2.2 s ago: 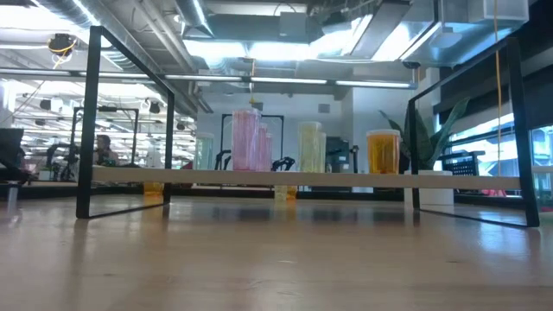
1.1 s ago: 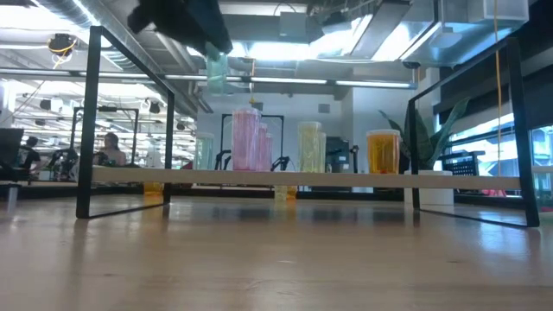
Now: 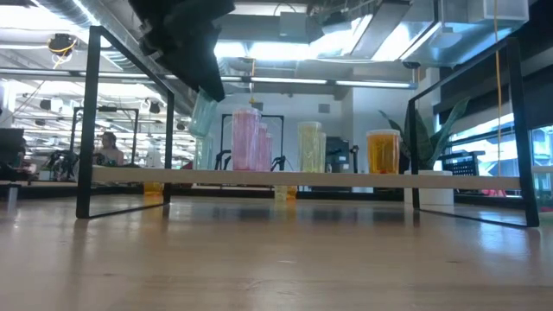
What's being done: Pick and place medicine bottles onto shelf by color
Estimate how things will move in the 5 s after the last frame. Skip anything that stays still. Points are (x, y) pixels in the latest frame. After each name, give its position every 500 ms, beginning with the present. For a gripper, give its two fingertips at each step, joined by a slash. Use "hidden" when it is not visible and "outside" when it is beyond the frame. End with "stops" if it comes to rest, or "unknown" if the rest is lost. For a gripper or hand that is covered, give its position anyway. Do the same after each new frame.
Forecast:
green medicine bottle: (204, 112) (208, 117) (213, 121) (202, 127) (204, 146) (199, 148) (208, 157) (214, 162) stops
robot's left gripper: (214, 100)/(221, 100) (220, 101)/(220, 103) (232, 102)/(231, 104) (219, 113)/(217, 115) (221, 132)/(219, 134) (216, 136)/(214, 139) (215, 136)/(214, 140) (219, 137)/(215, 140) (227, 140)/(220, 141) (231, 147)/(222, 148) (241, 158)/(231, 163)

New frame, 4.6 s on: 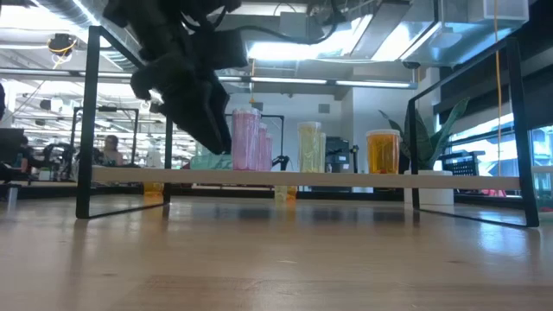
green medicine bottle: (213, 162) (213, 162) (213, 162) (213, 162) (211, 162) (209, 162) (208, 162) (210, 162) (210, 140) (211, 118) (228, 65)
robot's left gripper: (231, 151)/(221, 153) (241, 161)/(230, 166) (240, 161)/(232, 165) (239, 162)/(234, 164) (238, 162)/(234, 164) (235, 165)/(229, 168) (236, 167)/(230, 170) (239, 170)/(233, 174) (237, 171)/(234, 173) (239, 130)/(237, 130) (252, 54)/(254, 50)

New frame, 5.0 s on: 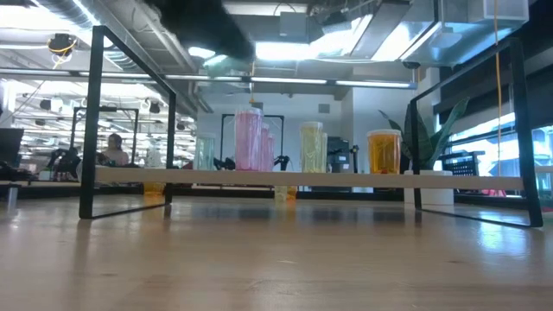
green medicine bottle: (228, 66) (220, 50) (175, 11) (89, 13) (8, 17) (12, 67) (28, 140) (43, 171) (79, 202) (119, 242) (119, 242)
robot's left gripper: (251, 58)/(253, 54) (249, 42)/(252, 35) outside outside outside (40, 53)/outside (74, 123)/(20, 105) (94, 147)/(42, 136) (129, 156)/(56, 141) (129, 121)/(55, 97) (82, 20)/outside

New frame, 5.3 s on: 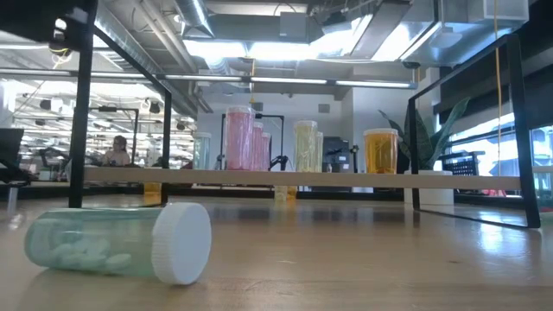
robot's right gripper: outside outside outside outside/(268, 36) (235, 54)/(277, 72) outside outside outside outside/(299, 12) (292, 28)/(295, 78) (198, 151)/(223, 167)

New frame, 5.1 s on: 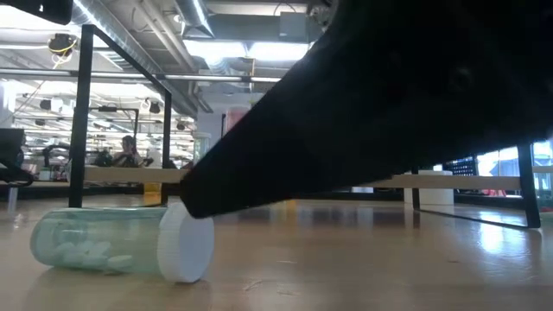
green medicine bottle: (124, 241) (124, 241) (124, 241) (124, 241) (125, 241) (127, 239) (130, 237) (85, 200) (60, 167) (111, 93) (300, 143)
robot's right gripper: (192, 158)/(220, 173) (185, 164)/(217, 173) (154, 180)/(200, 187) (153, 183)/(200, 187) (161, 191)/(205, 190) (171, 242)/(212, 222) (154, 243)/(202, 225) (137, 197)/(167, 196) (86, 165)/(136, 173) outside/(160, 47) (349, 47)/(371, 87)

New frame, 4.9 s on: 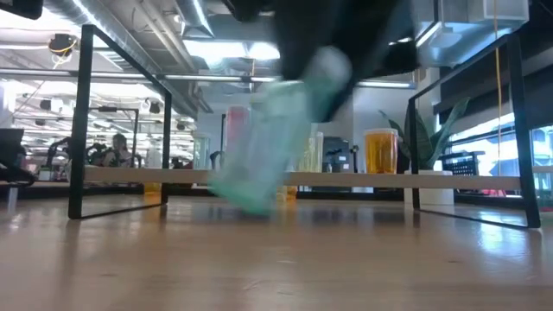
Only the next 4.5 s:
green medicine bottle: (278, 134) (386, 177) (418, 193) (405, 192) (394, 194) (384, 195) stops
robot's left gripper: outside outside outside outside outside outside outside outside outside (344, 34)/outside
robot's right gripper: (296, 41)/(324, 83) (429, 102)/(448, 117) (438, 127)/(452, 142) (405, 123)/(430, 145) (376, 130)/(407, 150) (294, 59)/(337, 96) outside outside outside outside

